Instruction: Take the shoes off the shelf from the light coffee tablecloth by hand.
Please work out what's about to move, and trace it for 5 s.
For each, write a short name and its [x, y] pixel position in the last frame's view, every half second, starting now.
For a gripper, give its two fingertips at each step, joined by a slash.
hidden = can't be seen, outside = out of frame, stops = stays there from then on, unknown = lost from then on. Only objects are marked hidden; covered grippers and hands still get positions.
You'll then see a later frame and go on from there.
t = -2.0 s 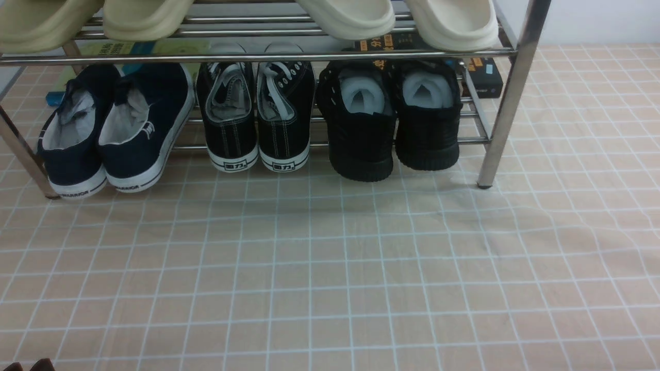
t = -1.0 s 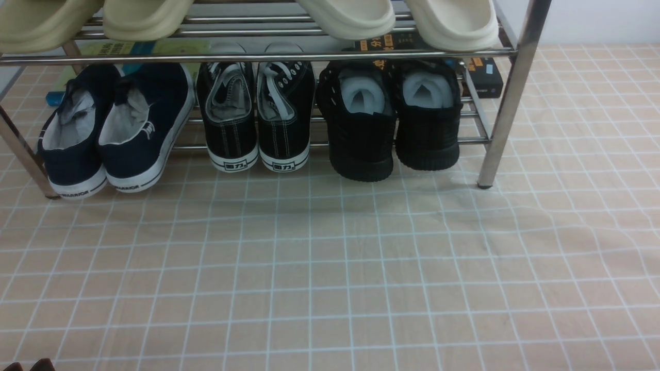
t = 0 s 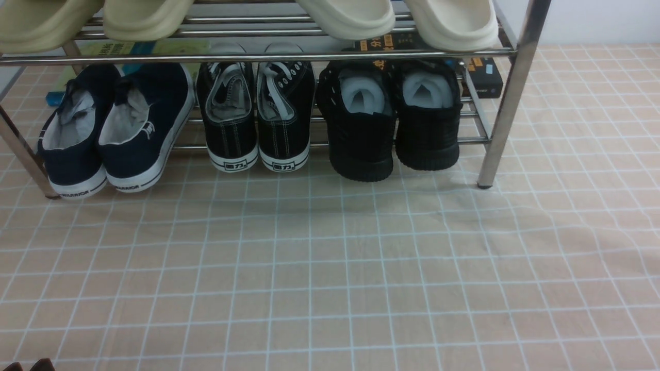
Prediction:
black knit sneaker: [358, 117] [358, 117] [358, 117] [357, 118] [357, 118] [357, 118] [357, 118] [372, 124] [416, 128] [437, 216] [387, 234]
robot's right gripper: outside [585, 269]/[587, 269] [435, 200]/[441, 196] [362, 133]/[390, 119] [346, 123]/[371, 107] [343, 119]/[368, 108] [323, 115]/[356, 104] [347, 143]/[350, 142] [384, 96]/[387, 95] [422, 236]/[424, 234] [367, 242]/[369, 240]

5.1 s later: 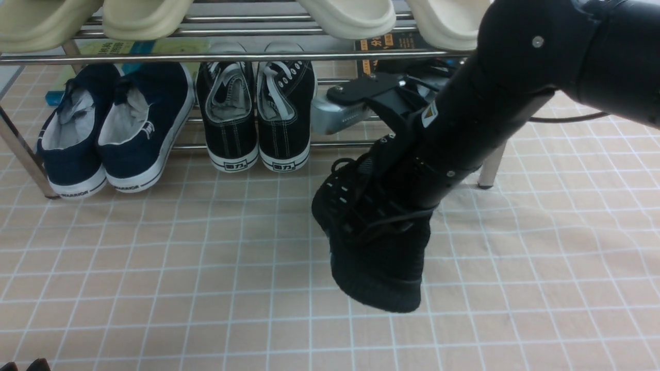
black knit sneaker: [373, 233] [375, 221] [376, 213] [368, 225] [359, 244] stops
black knit sneaker: [435, 111] [435, 111] [435, 111] [435, 111] [435, 111] [435, 111] [435, 111] [435, 112] [423, 117] [397, 141] [486, 228]
robot's right gripper: [354, 235]/[356, 234] [354, 222]/[356, 221] [347, 209]/[349, 208] [333, 261]/[340, 256] [312, 217]/[348, 187] [406, 137]/[448, 123] [404, 143]/[442, 127] [393, 129]/[429, 108] [417, 135]/[420, 133] [386, 118]/[388, 118] [478, 230]/[480, 229]

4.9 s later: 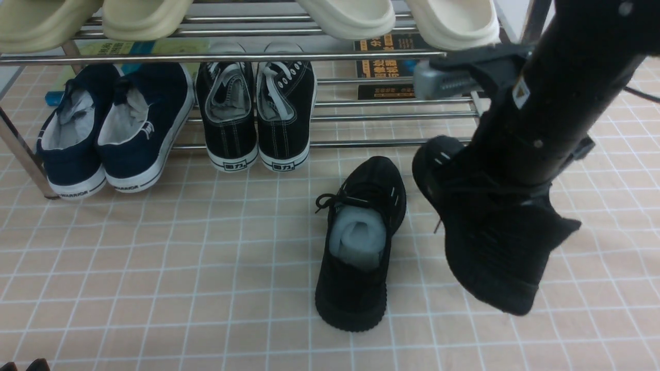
black knit sneaker: [491, 225] [467, 239] [466, 230] [459, 232] [455, 237] stops
robot's right gripper: [473, 214]/[475, 214] [454, 236]/[456, 235] [453, 225]/[456, 225] [427, 248]/[433, 247] [402, 201]/[428, 196] [477, 130]/[477, 130] [637, 241]/[637, 241] [598, 256]/[599, 255] [592, 274]/[593, 273] outside outside

